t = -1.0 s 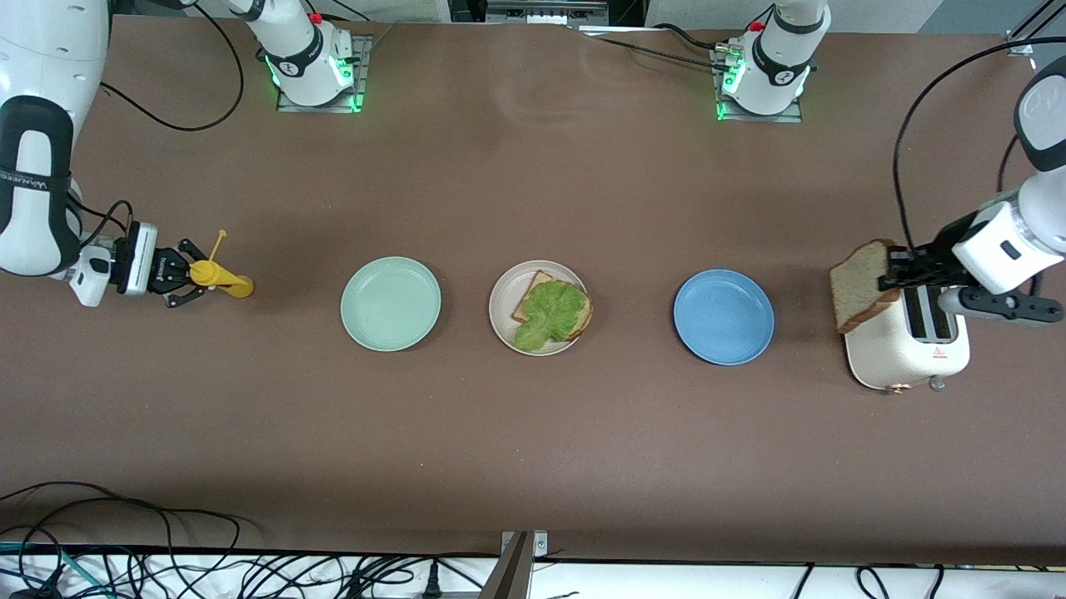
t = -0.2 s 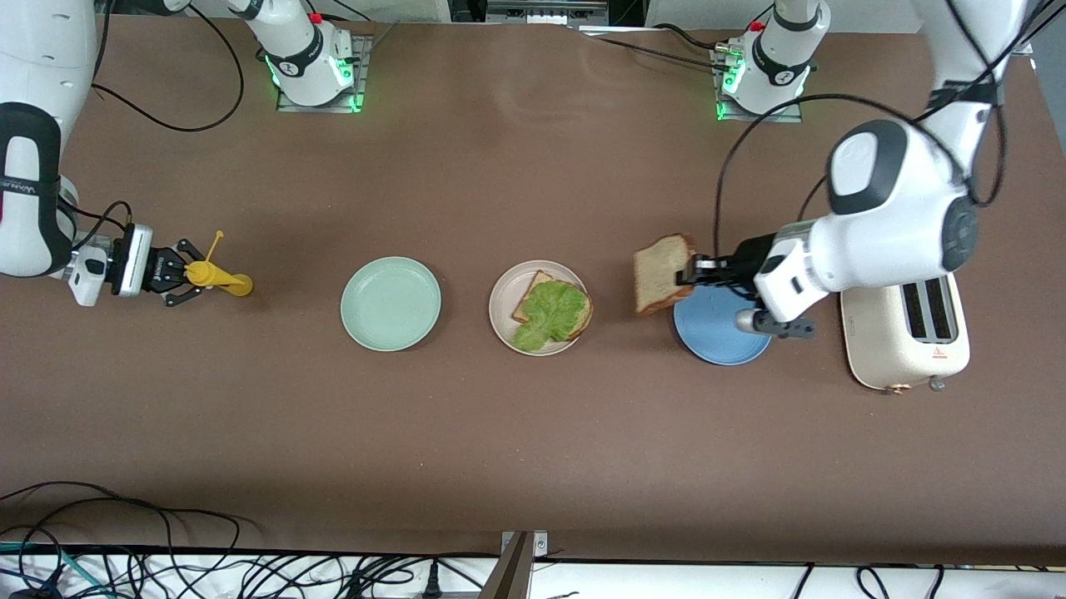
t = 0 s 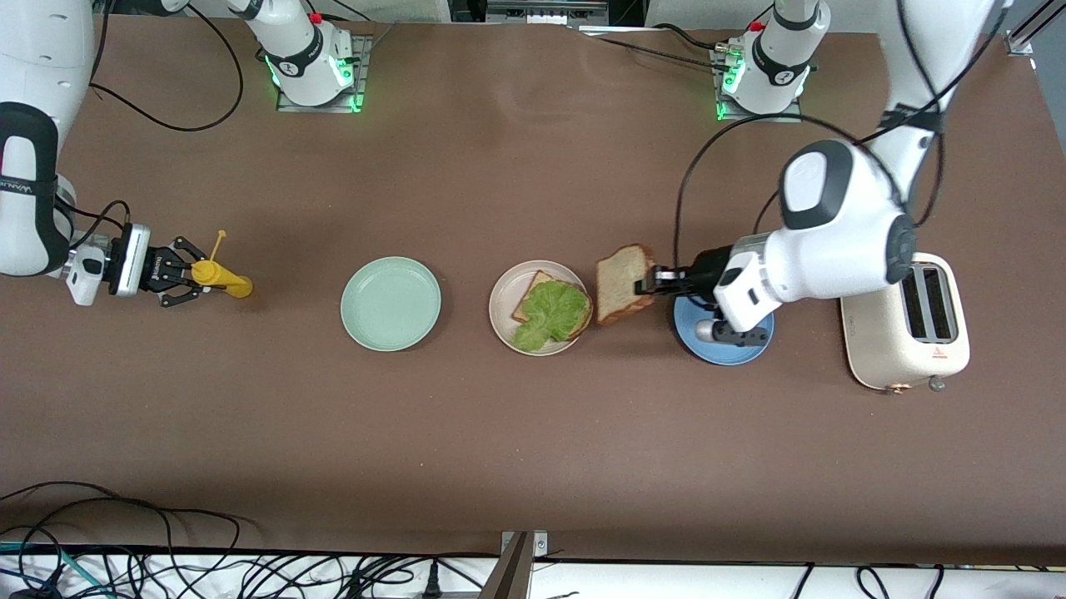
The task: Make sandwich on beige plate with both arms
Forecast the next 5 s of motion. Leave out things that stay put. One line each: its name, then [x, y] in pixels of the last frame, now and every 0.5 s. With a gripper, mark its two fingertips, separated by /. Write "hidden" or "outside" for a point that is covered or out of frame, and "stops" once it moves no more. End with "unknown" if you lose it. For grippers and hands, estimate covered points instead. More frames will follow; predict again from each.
bread slice: [625, 283] [559, 301] [535, 298] [544, 307] [548, 312] stops
robot's left gripper: [635, 288]/[639, 289] [575, 306]/[578, 306] [552, 304]/[554, 304] [563, 314]/[566, 315] [564, 315]/[583, 324] [596, 322]/[626, 335] [660, 302]/[707, 313] [765, 304]/[824, 311] [840, 244]/[907, 246] [865, 220]/[937, 224] [879, 212]/[947, 216]
robot's right gripper: [225, 286]/[227, 276] [215, 300]/[224, 259] [173, 306]/[187, 263] [127, 327]/[142, 278] [89, 330]/[119, 285] [80, 324]/[133, 294] [98, 326]/[160, 307] [119, 320]/[182, 305] [125, 318]/[186, 304] [134, 318]/[196, 304] [146, 319]/[207, 303]

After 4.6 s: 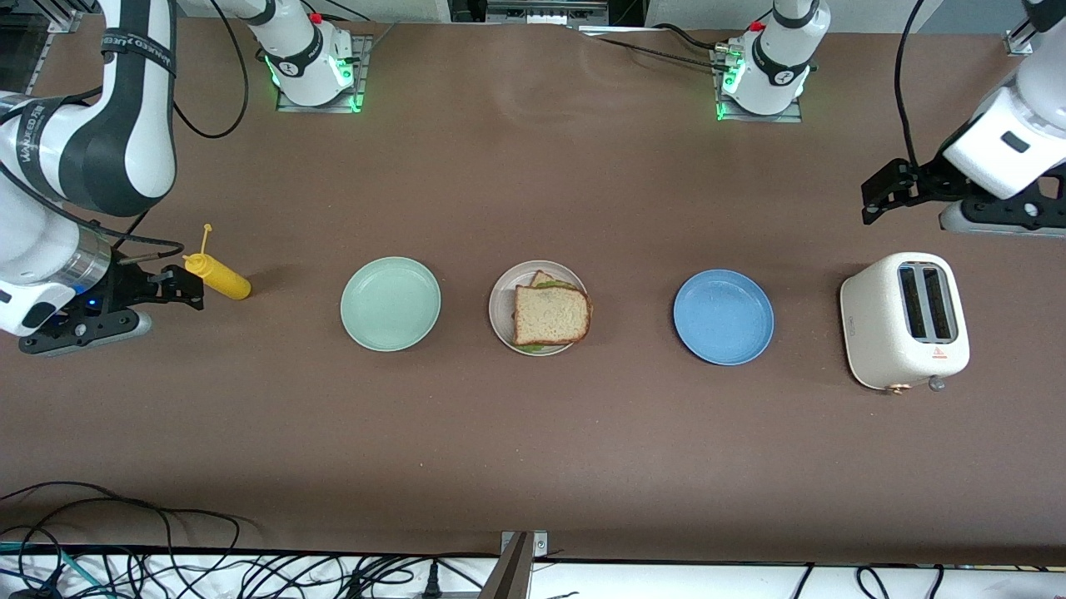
robot's left gripper: [867, 217]/[938, 222] [880, 208]/[948, 212] [886, 197]/[956, 201] [884, 194]/[953, 198] [882, 197]/[951, 200] [884, 194]/[956, 198] [896, 185]/[969, 188] [889, 180]/[962, 183] stops
robot's right gripper: [135, 318]/[197, 304] [147, 319]/[209, 303] [153, 316]/[217, 306] [136, 300]/[200, 296] [142, 296]/[205, 292] [141, 296]/[204, 293] stops

